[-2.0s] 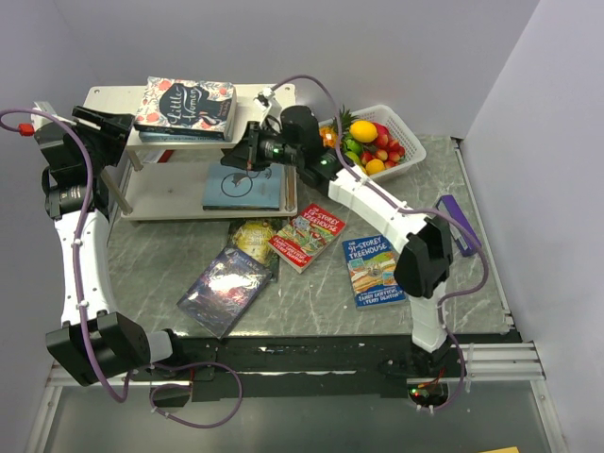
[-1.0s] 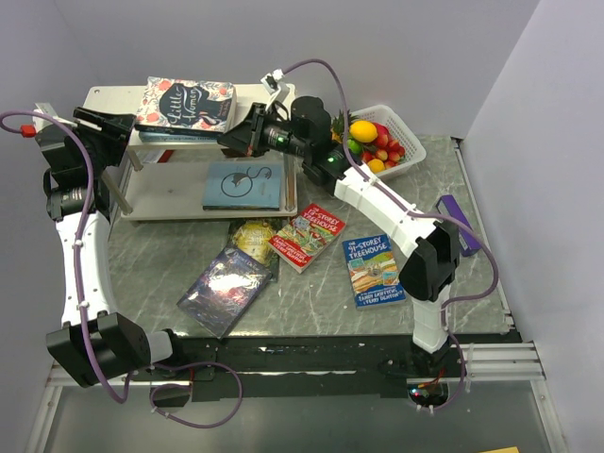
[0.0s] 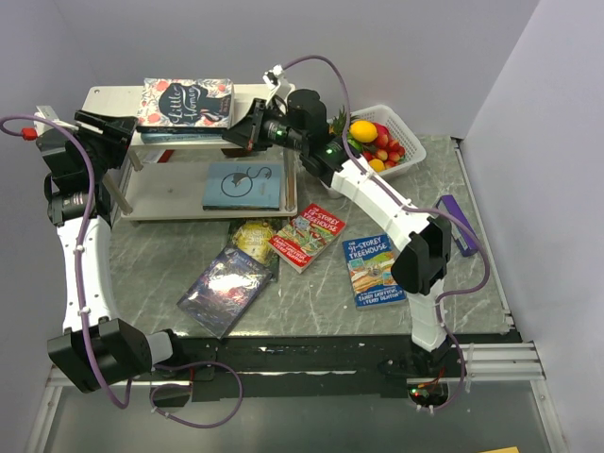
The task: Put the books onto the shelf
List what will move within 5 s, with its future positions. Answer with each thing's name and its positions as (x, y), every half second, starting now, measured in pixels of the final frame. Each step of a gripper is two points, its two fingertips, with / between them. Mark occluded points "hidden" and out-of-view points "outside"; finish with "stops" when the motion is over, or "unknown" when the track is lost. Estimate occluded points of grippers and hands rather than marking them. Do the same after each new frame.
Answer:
robot's left gripper: (126, 138)/(133, 118) (120, 140)/(126, 118) (118, 129)/(120, 116) (122, 125)/(122, 123) (135, 120)/(136, 118) (136, 120)/(136, 117) (136, 121)/(137, 118) (135, 120)/(136, 116) (135, 121)/(135, 117) (117, 132)/(119, 120) (118, 140)/(119, 127)
robot's right gripper: (224, 136)/(224, 136) (234, 142)/(234, 142) (241, 123)/(251, 123) (248, 127)/(248, 127) (245, 129)/(245, 129) (240, 129)/(240, 129) (238, 129)/(238, 129) (235, 131)/(235, 131) (233, 132)/(233, 132) stops

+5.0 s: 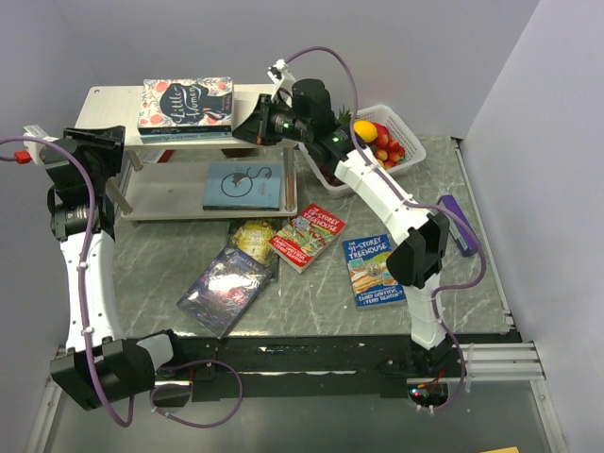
robot's left gripper: (118, 140)/(119, 127) (118, 151)/(120, 138) (120, 151)/(121, 139) (118, 148)/(119, 136) (117, 141)/(118, 130) (119, 141)/(121, 129) (111, 141)/(114, 117) (136, 137)/(140, 114) (222, 206)/(235, 197) (269, 277)/(286, 267) (278, 273)/(295, 260)
robot's right gripper: (233, 136)/(233, 136) (248, 135)/(248, 135) (256, 108)/(256, 108) (249, 120)/(249, 120) (241, 129)/(241, 129) (237, 131)/(237, 131) (262, 133)/(286, 131) (276, 154)/(298, 152) (331, 215)/(354, 218) (330, 248)/(351, 255) (309, 245)/(325, 258)

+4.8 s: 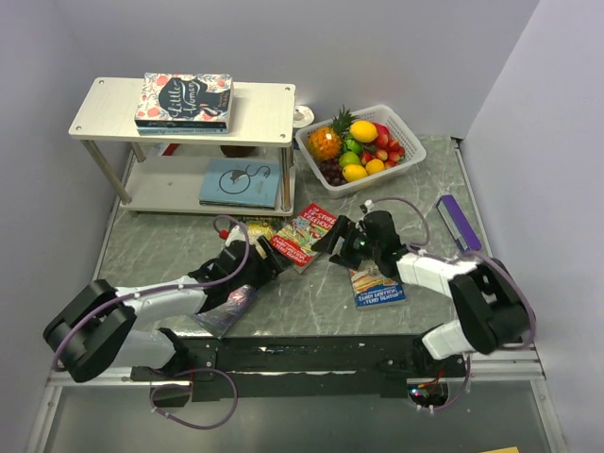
red 13-Storey Treehouse book: (307, 237) (307, 237) (304, 235) (304, 242) (303, 257) (297, 267) (290, 253) (264, 199) (222, 130) (222, 121) (221, 112)
robot's left gripper: (276, 274)/(293, 261) (273, 271)/(290, 258) (261, 283)/(277, 270) (254, 282)/(271, 268) (246, 247)/(257, 236) (273, 256)/(279, 254) (279, 256)/(279, 256) (240, 192)/(241, 192) (203, 137)/(203, 136) (199, 131)/(200, 131) (195, 129)/(197, 124)
robot's right gripper: (313, 247)/(330, 258) (300, 246)/(313, 260) (299, 246)/(302, 250) (306, 260)/(308, 262) (316, 285)/(318, 286) (314, 288)/(315, 288) (313, 289)/(314, 289) (324, 232)/(340, 223) (273, 183)/(280, 187) (256, 157)/(259, 158) (240, 142)/(241, 143)

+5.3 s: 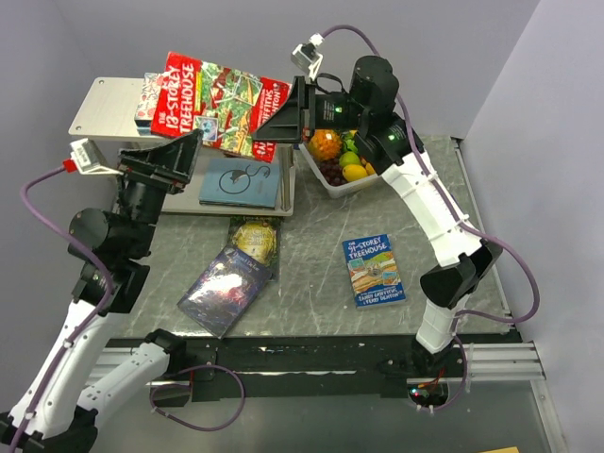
red 13-Storey Treehouse book: (220, 107) (233, 126) (236, 126) (232, 117) (221, 112) (215, 106) (199, 117) (189, 119) (165, 96) (155, 67) (162, 75)
robot's left gripper: (193, 138)/(201, 128) (194, 143)/(204, 132) (198, 147)/(205, 139) (220, 162)/(223, 154) (226, 160)/(228, 153) (216, 162)/(217, 160) (222, 158)/(224, 153) (221, 156)/(222, 155) (204, 135)/(204, 133) (188, 90)/(189, 87) (205, 106)/(205, 103)
robot's right gripper: (250, 137)/(251, 138) (263, 149)/(263, 151) (267, 146)/(268, 148) (266, 138)/(266, 140) (246, 141)/(247, 142) (241, 125)/(241, 127) (225, 147)/(226, 149) (225, 151)/(226, 153) (232, 136)/(241, 146) (280, 140)/(291, 150) (279, 149)/(291, 158)

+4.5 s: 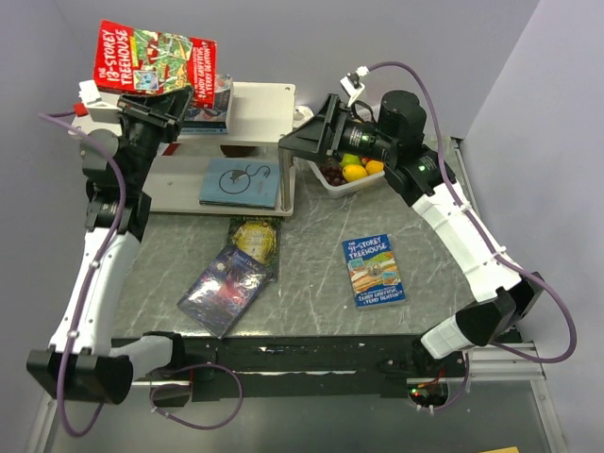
red 13-Storey Treehouse book: (155, 64) (163, 76) (170, 86) (175, 87) (180, 87) (182, 89) (182, 92) stops
robot's left gripper: (190, 90)/(190, 87) (205, 108)/(205, 105) (198, 106)/(198, 103) (204, 108)/(204, 104) (205, 110)/(208, 91) (207, 114)/(213, 89) (200, 133)/(211, 106) (192, 134)/(204, 108) (198, 137)/(198, 137) (200, 130)/(200, 130) (202, 124)/(202, 124)
robot's right gripper: (280, 141)/(291, 150) (279, 150)/(291, 158) (278, 152)/(290, 161) (278, 153)/(290, 162) (276, 154)/(288, 163) (276, 155)/(288, 164) (274, 150)/(286, 160) (267, 147)/(278, 156) (267, 160)/(278, 167) stops

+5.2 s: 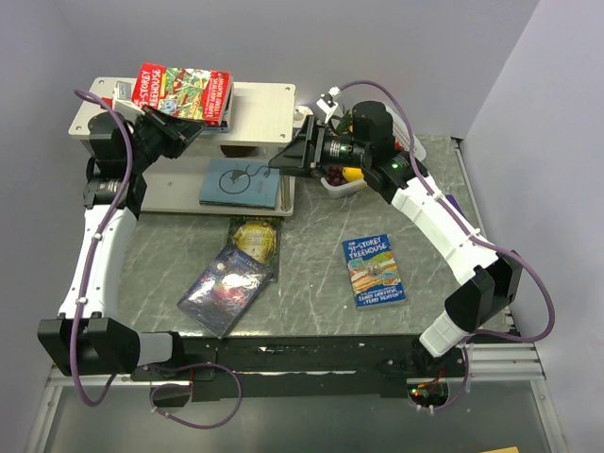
robot's left gripper: (204, 123)/(204, 123) (210, 122)/(210, 122) (218, 124)/(218, 124) (174, 111)/(174, 111) (195, 125)/(195, 125) (203, 128)/(203, 128) (203, 122)/(203, 122) (206, 119)/(206, 119) (207, 118)/(207, 118) (176, 124)/(188, 117) (217, 252)/(240, 238)
robot's right gripper: (269, 164)/(279, 171) (269, 164)/(279, 171) (269, 166)/(279, 173) (273, 174)/(285, 180) (274, 176)/(285, 182) (274, 177)/(286, 182) (274, 177)/(286, 182) (274, 177)/(286, 182) (274, 177)/(286, 182) (285, 189)/(299, 192) (308, 261)/(329, 260)

